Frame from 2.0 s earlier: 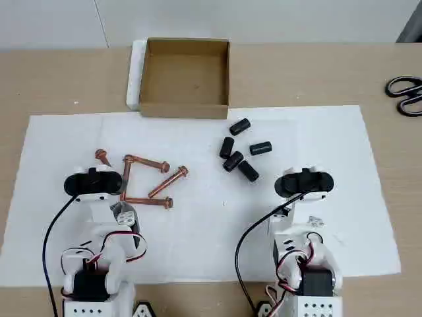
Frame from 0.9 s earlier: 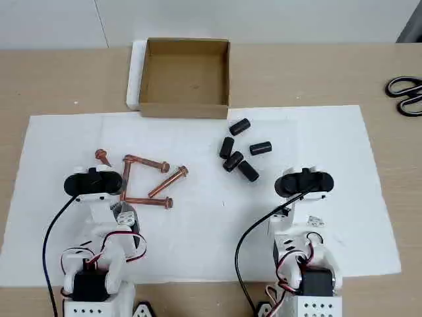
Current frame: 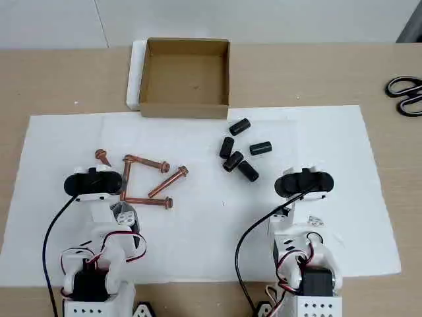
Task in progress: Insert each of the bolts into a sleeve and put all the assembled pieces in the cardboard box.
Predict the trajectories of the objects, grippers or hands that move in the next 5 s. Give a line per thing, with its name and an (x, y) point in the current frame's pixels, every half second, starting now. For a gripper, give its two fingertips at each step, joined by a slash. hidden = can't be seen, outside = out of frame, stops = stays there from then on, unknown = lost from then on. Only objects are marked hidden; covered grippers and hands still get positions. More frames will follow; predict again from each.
left gripper: (111, 192)/(116, 192) (112, 192)/(117, 192) (114, 191)/(120, 191) (106, 180)/(112, 179) (97, 163)/(102, 161) (98, 154)/(103, 154) (106, 159)/(111, 159) (112, 166)/(117, 167) (111, 169)/(116, 170) (98, 171)/(103, 172) (82, 176)/(88, 175)
right gripper: (291, 192)/(286, 192) (291, 192)/(286, 192) (291, 192)/(286, 192) (298, 191)/(287, 193) (311, 188)/(291, 189) (316, 168)/(293, 168) (308, 161)/(285, 167) (304, 169)/(289, 183) (300, 163)/(290, 177) (287, 159)/(275, 172) (266, 157)/(250, 169)

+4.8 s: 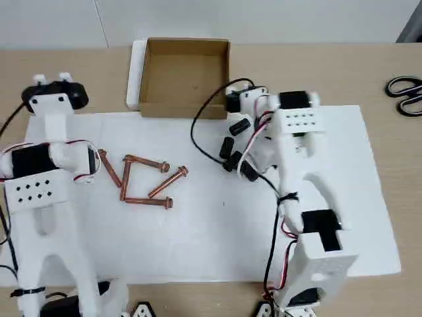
black sleeve: (248, 171) (248, 171) (248, 171) (248, 171) (248, 171) (248, 171) (248, 171) (259, 157) (293, 171) (331, 191) (354, 204)
left gripper: (82, 174)/(87, 173) (84, 180)/(89, 179) (84, 180)/(89, 179) (84, 180)/(89, 179) (84, 180)/(89, 179) (84, 180)/(89, 179) (86, 182)/(91, 182) (92, 178)/(98, 178) (101, 171)/(110, 172) (110, 165)/(124, 166) (115, 162)/(131, 165)
right gripper: (273, 158)/(258, 171) (253, 155)/(235, 165) (253, 162)/(237, 172) (253, 164)/(238, 174) (253, 166)/(240, 175) (253, 166)/(243, 176) (253, 166)/(244, 175) (264, 153)/(254, 161) (298, 167)/(287, 173) (337, 189)/(325, 192) (360, 203)/(347, 204)

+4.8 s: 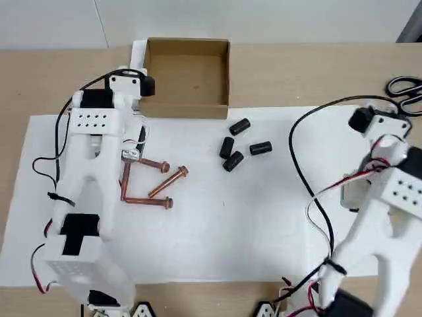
black sleeve: (354, 203) (353, 206) (353, 209) (350, 208) (345, 206) (342, 205) (337, 201) (312, 184) (287, 167) (259, 178) (230, 197)
copper bolt: (125, 177) (125, 177) (125, 177) (126, 177) (126, 177) (127, 173) (130, 157) (136, 147) (142, 136) (152, 139) (164, 146)
left gripper: (116, 160)/(133, 162) (113, 165)/(130, 168) (110, 170)/(127, 173) (113, 171)/(129, 173) (118, 171)/(131, 173) (122, 167)/(133, 169) (125, 150)/(135, 152) (129, 136)/(139, 136) (132, 122)/(144, 120) (140, 125)/(152, 121) (149, 133)/(162, 125)
right gripper: (360, 201)/(347, 203) (360, 204)/(347, 205) (359, 207)/(346, 208) (356, 206)/(343, 207) (352, 204)/(339, 205) (349, 203)/(336, 204) (344, 200)/(331, 201) (319, 184)/(305, 186) (295, 168)/(279, 171) (266, 175)/(249, 179) (235, 188)/(218, 194)

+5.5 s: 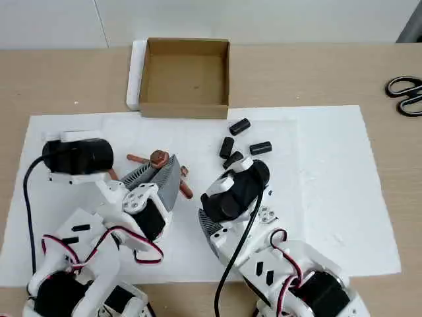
copper bolt: (171, 172) (184, 177) (183, 178) (184, 186) (189, 193) (193, 200) (197, 204) (196, 203) (194, 204) (204, 209) hidden
left gripper: (159, 163)/(175, 155) (171, 166)/(187, 159) (171, 167)/(188, 161) (173, 175)/(189, 170) (178, 184)/(193, 179) (183, 193)/(197, 188) (188, 197)/(201, 193) (185, 195)/(199, 191) (185, 195)/(199, 192) (189, 194)/(208, 199) (167, 163)/(205, 174)
right gripper: (215, 201)/(200, 209) (210, 206)/(195, 214) (207, 209)/(192, 217) (206, 210)/(191, 219) (205, 211)/(190, 220) (204, 212)/(190, 221) (204, 213)/(190, 222) (204, 212)/(189, 221) (204, 213)/(189, 222) (206, 210)/(191, 219) (205, 209)/(190, 217)

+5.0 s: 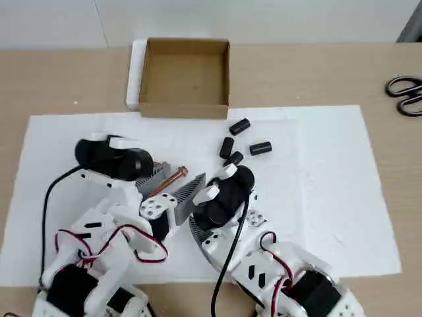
black sleeve: hidden hidden (238, 176) (236, 152) (235, 133) hidden hidden hidden (222, 90) (222, 87) (222, 87)
copper bolt: hidden (207, 215) (237, 176) (236, 152) (232, 120) (221, 67) hidden hidden (222, 88) (222, 84) (222, 84)
left gripper: (167, 163)/(205, 174) (162, 157)/(188, 162) (134, 144)/(140, 145) (135, 125)/(140, 126) (135, 110)/(141, 111) (136, 111)/(142, 112) (136, 113)/(141, 113) (133, 114)/(139, 114) (129, 119)/(134, 120) (129, 140)/(135, 142) (133, 155)/(138, 157)
right gripper: (205, 209)/(190, 217) (207, 207)/(192, 215) (240, 170)/(224, 176) (241, 145)/(226, 149) (239, 114)/(224, 117) (227, 74)/(213, 77) (222, 83)/(208, 86) (227, 82)/(209, 87) (243, 84)/(224, 89) (254, 117)/(235, 125) (266, 143)/(255, 156)

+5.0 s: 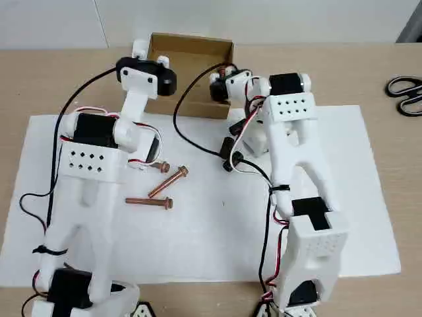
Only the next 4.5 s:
black sleeve: hidden (260, 148) hidden hidden hidden hidden hidden hidden hidden (278, 135)
left gripper: (133, 155)/(138, 157) (132, 162)/(137, 164) (131, 164)/(137, 166) (131, 164)/(136, 166) (131, 164)/(136, 166) (131, 164)/(136, 166) (131, 164)/(136, 166) (131, 164)/(136, 166) (128, 150)/(134, 152) (107, 139)/(112, 139)
right gripper: (266, 143)/(255, 156) (272, 145)/(269, 164) (263, 142)/(261, 160) (261, 141)/(259, 159) (260, 142)/(259, 158) (259, 142)/(259, 158) (260, 142)/(261, 156) (263, 139)/(264, 152) (267, 137)/(265, 149) (276, 132)/(269, 143)

